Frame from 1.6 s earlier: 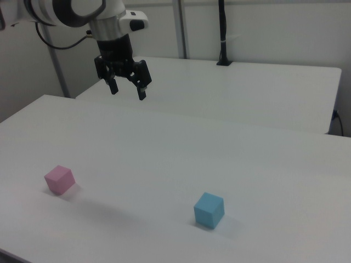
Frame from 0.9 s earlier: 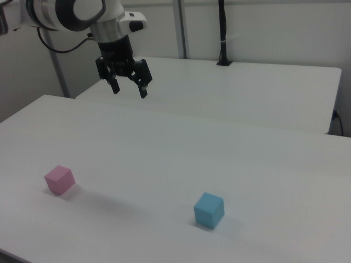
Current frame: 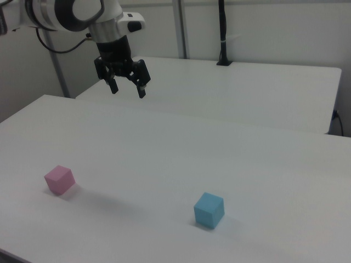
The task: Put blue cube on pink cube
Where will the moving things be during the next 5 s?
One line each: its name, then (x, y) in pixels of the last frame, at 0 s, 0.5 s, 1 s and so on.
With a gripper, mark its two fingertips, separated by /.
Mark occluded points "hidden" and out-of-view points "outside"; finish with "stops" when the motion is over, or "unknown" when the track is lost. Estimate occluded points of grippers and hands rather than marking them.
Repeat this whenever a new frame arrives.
gripper: (141, 96)/(116, 93) (142, 96)/(117, 92) (142, 96)/(117, 92) (142, 96)/(117, 92) (141, 96)/(116, 92) (144, 97)/(119, 93) (148, 99)/(124, 96) (168, 119)/(142, 116) (198, 157)/(172, 150) (207, 185)/(182, 178) (215, 199)/(191, 190)

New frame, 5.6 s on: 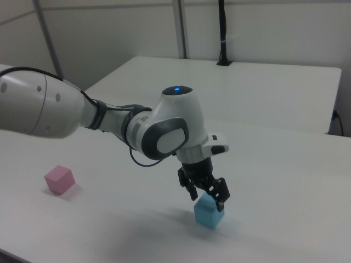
blue cube: (209, 210) (210, 211) (207, 202) (197, 181) (150, 144) (114, 127) (86, 124) (72, 134) (62, 147) (53, 160) (54, 164)
gripper: (220, 210)/(196, 200) (219, 214)/(200, 206) (217, 212)/(203, 207) (205, 182)/(190, 177) (152, 141)/(138, 136) (119, 123)/(105, 119) (92, 122)/(79, 119) (70, 130)/(59, 127) (57, 148)/(47, 144) (56, 158)/(46, 155) (57, 162)/(47, 159)

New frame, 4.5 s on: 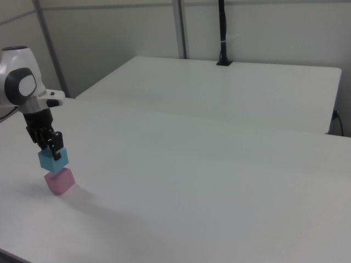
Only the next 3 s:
blue cube: (53, 159) (54, 163) (54, 166) stops
gripper: (56, 158)/(46, 154) (57, 162)/(47, 158) (58, 165)/(46, 160) (62, 159)/(46, 153) (92, 123)/(76, 117) (123, 106)/(101, 101) (133, 101)/(108, 98)

